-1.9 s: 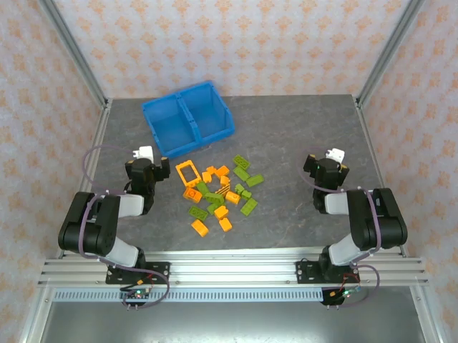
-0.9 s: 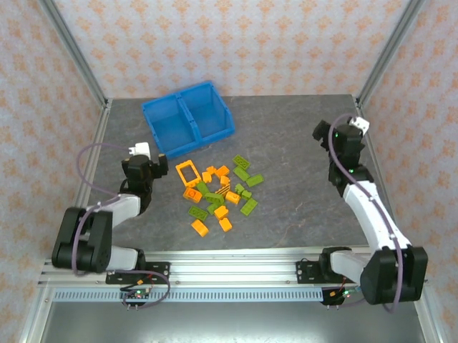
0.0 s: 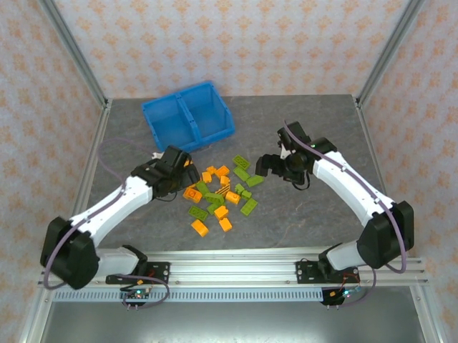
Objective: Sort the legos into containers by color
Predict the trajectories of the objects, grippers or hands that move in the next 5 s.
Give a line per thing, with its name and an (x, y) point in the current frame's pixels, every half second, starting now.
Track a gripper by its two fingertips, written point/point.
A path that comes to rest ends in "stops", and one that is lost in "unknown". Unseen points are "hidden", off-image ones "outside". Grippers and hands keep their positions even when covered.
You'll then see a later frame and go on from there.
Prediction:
orange window frame lego: (188, 174) (189, 174) (188, 158) (184, 139) (176, 133) (173, 131) stops
robot's left gripper: (171, 185)/(192, 176) (179, 183)/(188, 179) (182, 176)/(184, 175) (169, 131)/(171, 130) (163, 131)/(167, 130) (162, 125)/(170, 121) (160, 154)/(173, 149) (181, 208)/(197, 192) (184, 203)/(199, 189) (190, 198)/(196, 193) (178, 147)/(185, 142)
robot's right gripper: (260, 173)/(285, 179) (260, 174)/(285, 180) (260, 170)/(285, 178) (244, 158)/(266, 166) (247, 156)/(268, 165) (241, 155)/(263, 161) (242, 149)/(265, 156) (239, 152)/(262, 159) (245, 151)/(268, 157) (240, 161)/(262, 165) (237, 166)/(257, 168)

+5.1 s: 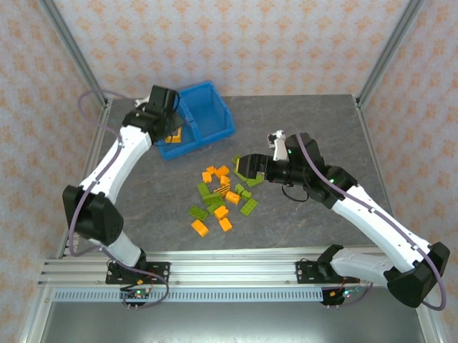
small orange lego brick: (207, 177) (207, 177) (207, 177) (207, 177) (207, 177) (206, 176) (205, 175) hidden hidden (160, 125) (160, 125)
robot's left gripper: (167, 127)/(174, 122) (166, 133)/(172, 129) (160, 118)/(170, 111) (178, 140)/(190, 135) (197, 177)/(209, 175) (202, 177)/(214, 176) (203, 177)/(210, 176) (181, 124)/(188, 122) (162, 115)/(170, 113) (156, 112)/(169, 107) (162, 125)/(181, 121)
robot's right gripper: (238, 165)/(258, 167) (246, 162)/(266, 165) (246, 162)/(267, 166) (243, 161)/(264, 166) (244, 161)/(265, 165) (248, 160)/(270, 165) (248, 161)/(270, 165) (246, 158)/(266, 162) (251, 159)/(271, 162) (250, 159)/(270, 163) (229, 167)/(254, 167)

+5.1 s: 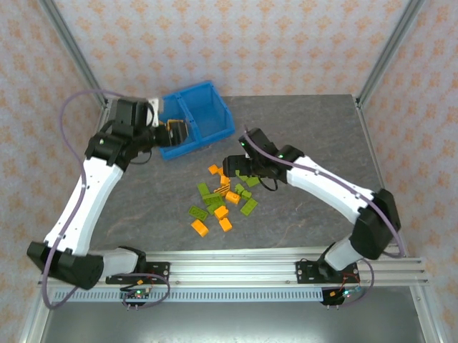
green lego brick: hidden hidden (242, 164) hidden hidden hidden (208, 126) stops
robot's left gripper: (162, 132)/(183, 129) (172, 171)/(193, 183) (178, 169)/(197, 183) (175, 165)/(194, 181) (170, 162)/(191, 177) (165, 162)/(188, 177) (173, 164)/(193, 181) (186, 169)/(200, 191) (189, 175)/(202, 198) stops
robot's right gripper: (229, 168)/(254, 166) (235, 168)/(253, 160) (236, 166)/(245, 161) (235, 145)/(241, 143) (210, 103)/(217, 102) (201, 118)/(213, 117) (222, 117)/(237, 118) (250, 155)/(271, 169) (247, 172)/(266, 185) (259, 184)/(268, 191) (267, 162)/(274, 166)

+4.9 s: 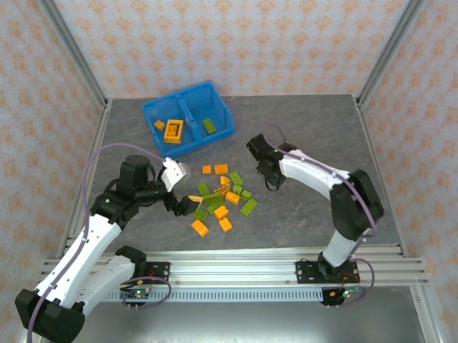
green lego brick: (236, 178) (236, 178) (236, 178) (236, 178) (236, 178) (236, 178) (237, 179) (238, 160) (240, 137) (216, 105) (203, 124)
robot's left gripper: (189, 175)/(202, 198) (177, 168)/(195, 190) (172, 166)/(192, 187) (172, 166)/(192, 187) (172, 166)/(192, 186) (174, 167)/(193, 188) (175, 169)/(194, 190) (176, 170)/(194, 190) (173, 168)/(192, 189) (151, 159)/(177, 173) (145, 157)/(173, 169)
robot's right gripper: (269, 173)/(275, 177) (223, 119)/(232, 119) (208, 119)/(215, 119) (199, 116)/(211, 118) (224, 120)/(240, 120) (232, 171)/(248, 167) (229, 182)/(245, 176) (236, 182)/(246, 179) (239, 150)/(247, 150) (211, 110)/(218, 111) (200, 117)/(211, 118)

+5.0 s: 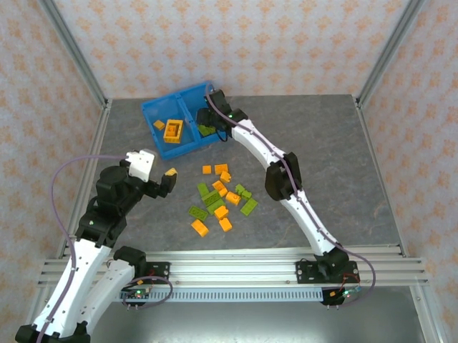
small orange lego brick: (207, 169) (207, 169) (207, 169) hidden hidden hidden hidden hidden hidden (181, 144) (181, 144)
robot's left gripper: (145, 157)/(173, 169) (137, 156)/(165, 153) (171, 185)/(194, 173) (197, 179)/(213, 172) (202, 171)/(212, 168) (198, 170)/(209, 167) (207, 167)/(209, 166) (180, 131)/(183, 130) (172, 123)/(179, 120) (164, 113)/(177, 106) (161, 146)/(184, 154)
robot's right gripper: (200, 117)/(211, 118) (212, 102)/(228, 104) (248, 163)/(272, 161) (239, 164)/(264, 164) (242, 158)/(268, 158) (242, 156)/(267, 157) (238, 153)/(264, 155) (235, 153)/(260, 154) (239, 153)/(264, 155) (245, 152)/(271, 155) (228, 165)/(253, 167)

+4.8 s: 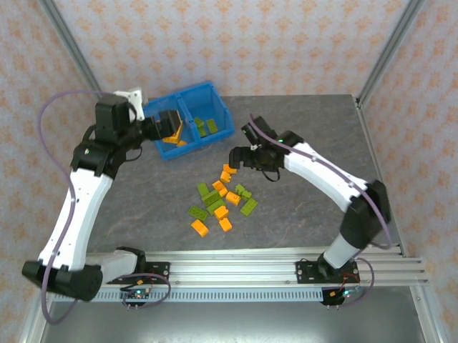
orange lego brick: (230, 169) (230, 169) (228, 164) hidden (205, 131) (211, 130) (215, 129) hidden hidden hidden hidden
robot's left gripper: (150, 120)/(175, 116) (172, 172)/(190, 191) (181, 176)/(194, 197) (173, 170)/(190, 192) (168, 168)/(187, 189) (165, 165)/(186, 184) (151, 158)/(177, 161) (147, 160)/(174, 164) stops
robot's right gripper: (235, 162)/(261, 164) (221, 170)/(244, 171) (224, 165)/(234, 166) (208, 115)/(218, 117) (203, 122)/(213, 126) (199, 109)/(215, 115) (223, 112)/(243, 114) (209, 126)/(221, 124) (209, 130)/(220, 126) (211, 130)/(220, 127) (213, 131)/(219, 129)

